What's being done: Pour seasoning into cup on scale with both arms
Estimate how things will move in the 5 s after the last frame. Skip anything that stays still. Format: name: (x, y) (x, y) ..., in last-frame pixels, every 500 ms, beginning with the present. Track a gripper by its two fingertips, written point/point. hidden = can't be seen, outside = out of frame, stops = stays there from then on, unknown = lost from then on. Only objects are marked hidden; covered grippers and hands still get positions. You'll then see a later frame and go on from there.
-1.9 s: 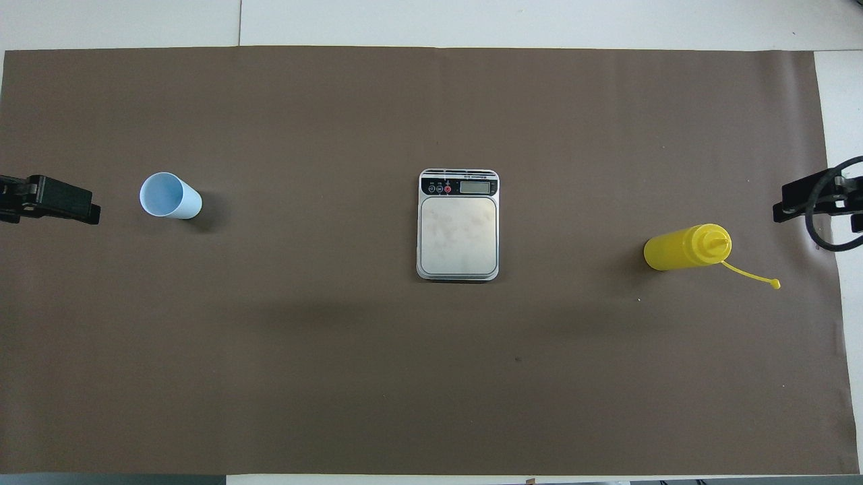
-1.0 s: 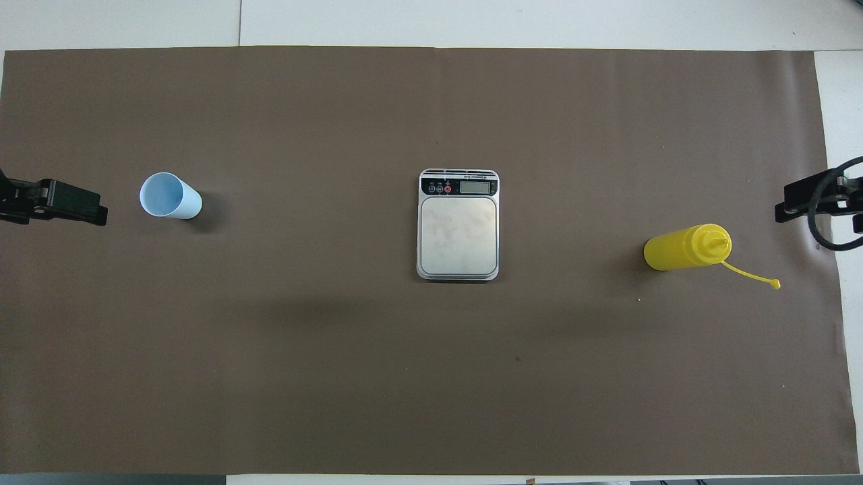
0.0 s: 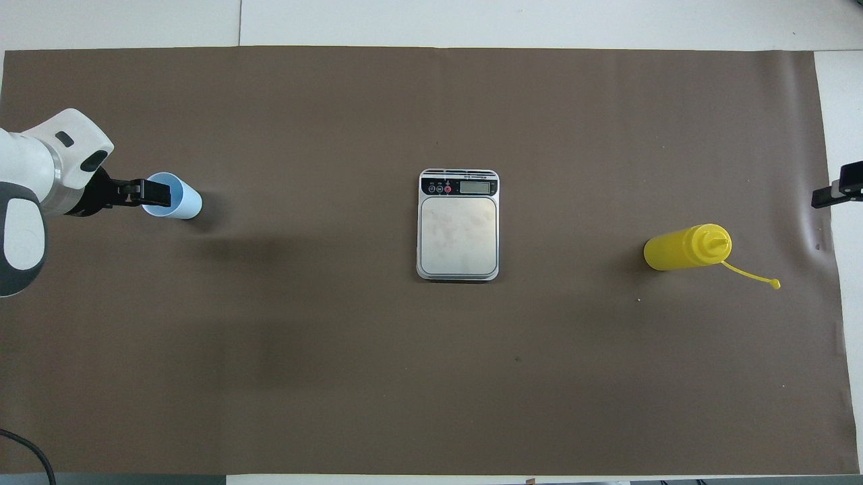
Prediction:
light blue cup: (170, 197) (170, 197) (170, 196) (195, 193) (324, 200) (391, 209) (455, 218) stops
yellow squeeze bottle: (688, 248) (688, 248) (688, 248) (688, 248) (688, 248) (688, 248) (688, 248) (688, 248) (682, 242) (671, 229) (626, 204)
robot's left gripper: (162, 197)/(107, 199) (160, 189)/(111, 191) (156, 193)/(147, 194) (163, 192)/(160, 192) (305, 204)/(303, 205) (409, 218)/(406, 219) (435, 225)/(433, 226) (453, 210)/(425, 220) (387, 200)/(333, 217) (283, 197)/(224, 206) (175, 200)/(113, 206)
robot's right gripper: outside/(819, 199) (854, 222)/(830, 174) (812, 237)/(797, 185) (785, 244)/(777, 192) (742, 266)/(740, 216) (716, 274)/(713, 224) (691, 273)/(688, 224) (678, 268)/(677, 219) (665, 260)/(664, 227) (656, 246)/(655, 212) (623, 225)/(621, 192)

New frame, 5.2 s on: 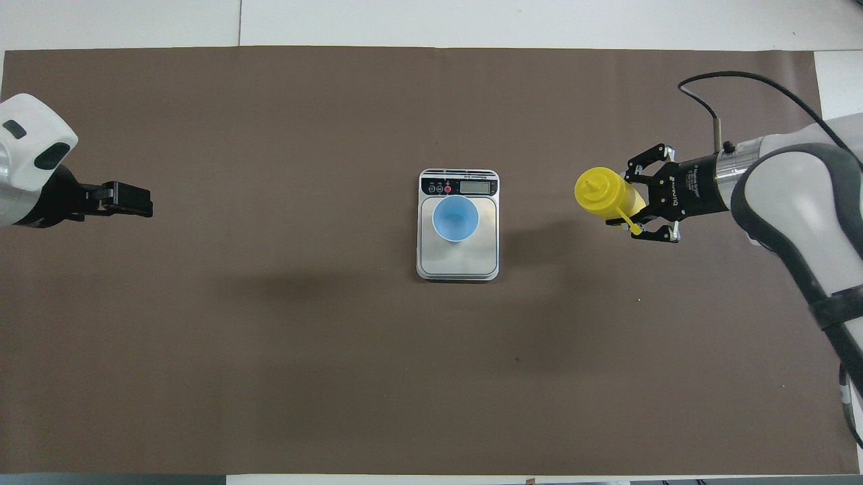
yellow squeeze bottle: (610, 195) (556, 203) (534, 195) hidden hidden hidden hidden hidden hidden (731, 186) (719, 232)
robot's left gripper: (143, 207)/(78, 212) (89, 203)/(18, 209) (82, 211)/(8, 216) stops
robot's right gripper: (609, 220)/(607, 187) (574, 223)/(570, 191) (563, 212)/(557, 180) (563, 207)/(553, 178) (561, 209)/(549, 181) (566, 210)/(554, 182) (568, 210)/(556, 181) (572, 200)/(565, 169) (673, 178)/(666, 143) (738, 219)/(738, 183) (694, 252)/(698, 220)

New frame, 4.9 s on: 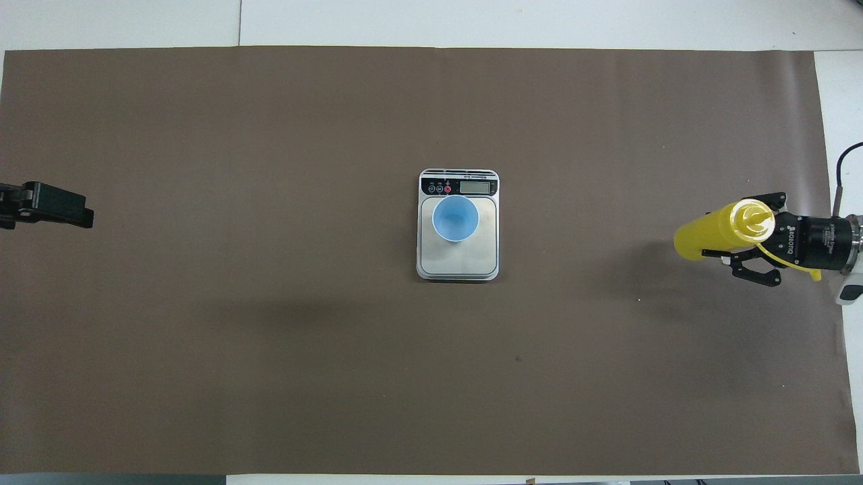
yellow squeeze bottle: (723, 229) (703, 243) (694, 251) stops
robot's right gripper: (702, 249)/(705, 216) (678, 264)/(681, 234) (672, 265)/(676, 235) (685, 271)/(694, 226) (748, 269)/(752, 218) (827, 250)/(817, 195) (827, 218)/(782, 167) (842, 199)/(771, 171) (837, 233)/(763, 211) (838, 222)/(763, 204) (832, 218)/(757, 202)

